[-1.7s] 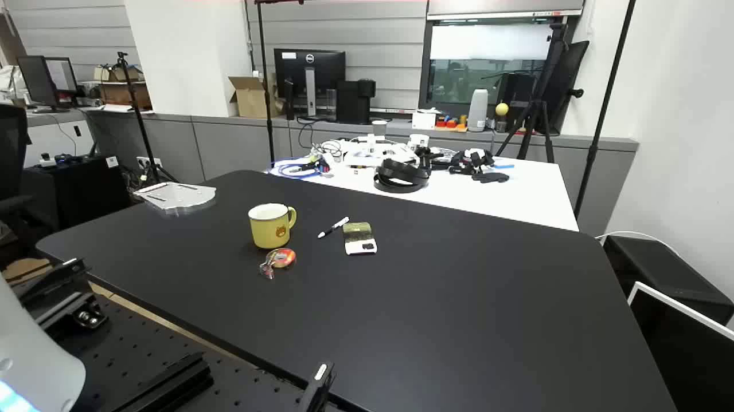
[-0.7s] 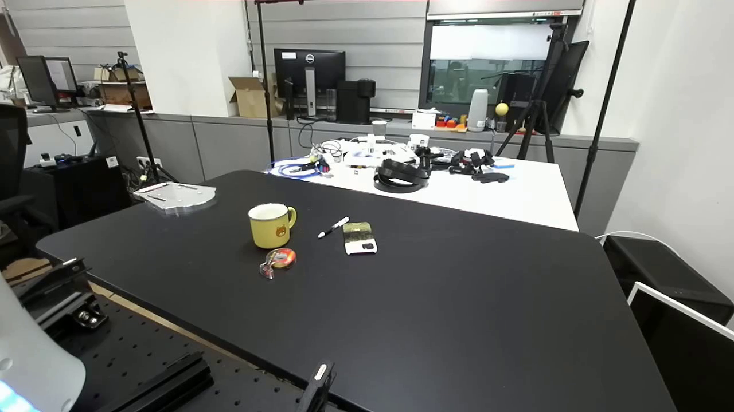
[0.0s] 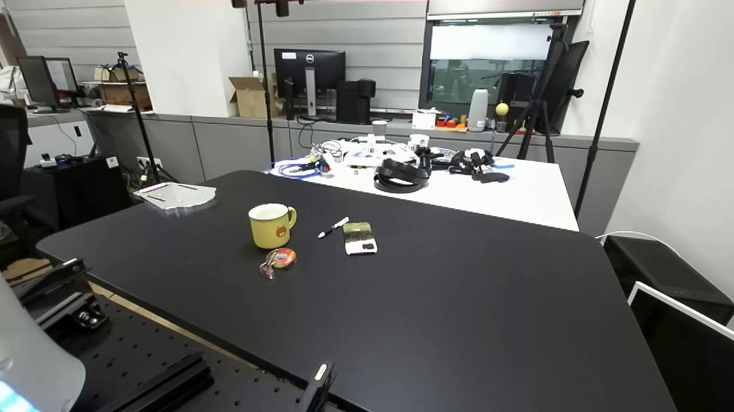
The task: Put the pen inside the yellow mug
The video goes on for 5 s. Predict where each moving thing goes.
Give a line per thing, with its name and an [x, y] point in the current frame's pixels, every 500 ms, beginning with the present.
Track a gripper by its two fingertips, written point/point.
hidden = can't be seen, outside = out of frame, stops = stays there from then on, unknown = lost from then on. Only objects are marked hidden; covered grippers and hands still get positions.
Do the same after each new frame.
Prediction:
gripper: [284, 16]/[244, 8] [340, 45]/[306, 42] [354, 104]/[323, 101] [356, 120]/[327, 117] [356, 121]/[326, 118] [356, 146]/[327, 142] [354, 170]/[327, 165] [349, 188]/[323, 181] [346, 205]/[321, 196] [341, 216]/[316, 206] [344, 226]/[320, 215]

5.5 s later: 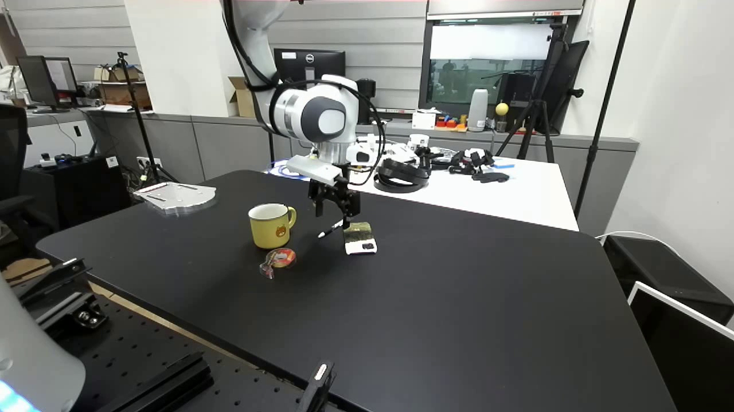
black and white pen: [333, 228] [333, 228] [333, 228] [333, 228] [333, 228] [332, 228] [331, 228] [333, 221] [338, 211] [325, 205] [308, 194]
gripper: [345, 227]/[321, 216] [345, 227]/[319, 216] [344, 227]/[319, 216] [341, 228]/[316, 218] [337, 231]/[313, 220] [333, 234]/[319, 228] [329, 231]/[325, 229] [334, 226]/[330, 224] [337, 214]/[332, 212] [324, 209]/[320, 207] [305, 197]/[301, 195]

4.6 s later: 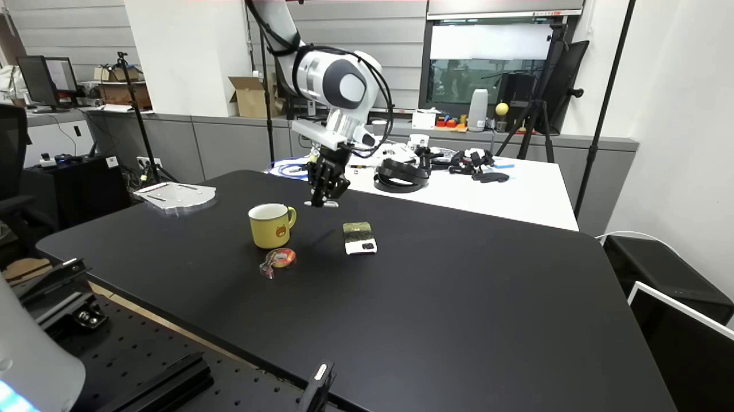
black and white pen: [321, 204] [305, 192] [294, 184] [284, 175] [275, 171] [268, 177] [264, 186] [266, 199] [266, 212] [263, 219] [262, 219]
gripper: [319, 208]/[315, 205] [303, 194]/[299, 191] [292, 179]/[288, 176] [283, 171]/[279, 168] [271, 169]/[267, 165] [264, 173]/[260, 169] [262, 186]/[258, 183] [263, 199]/[259, 195] [267, 207]/[263, 204] [274, 205]/[261, 193] [287, 191]/[267, 172]

